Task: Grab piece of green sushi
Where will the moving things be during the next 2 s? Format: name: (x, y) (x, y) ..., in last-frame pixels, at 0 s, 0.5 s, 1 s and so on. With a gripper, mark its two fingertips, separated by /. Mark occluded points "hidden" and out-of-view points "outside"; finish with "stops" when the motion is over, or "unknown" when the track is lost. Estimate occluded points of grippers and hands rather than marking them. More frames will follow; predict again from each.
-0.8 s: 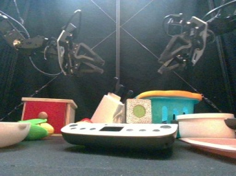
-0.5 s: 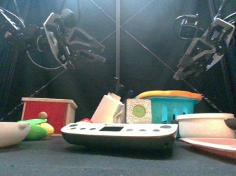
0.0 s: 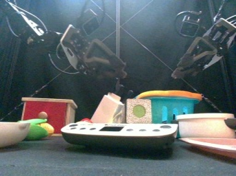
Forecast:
robot's left gripper: (122, 67)/(118, 56) (126, 95)/(125, 91) (125, 98)/(125, 94) (125, 101)/(125, 98) (125, 105)/(125, 102)
robot's right gripper: (181, 60)/(173, 73) (181, 62)/(173, 76) (181, 63)/(173, 77) (182, 64)/(173, 77) (181, 66)/(173, 79)

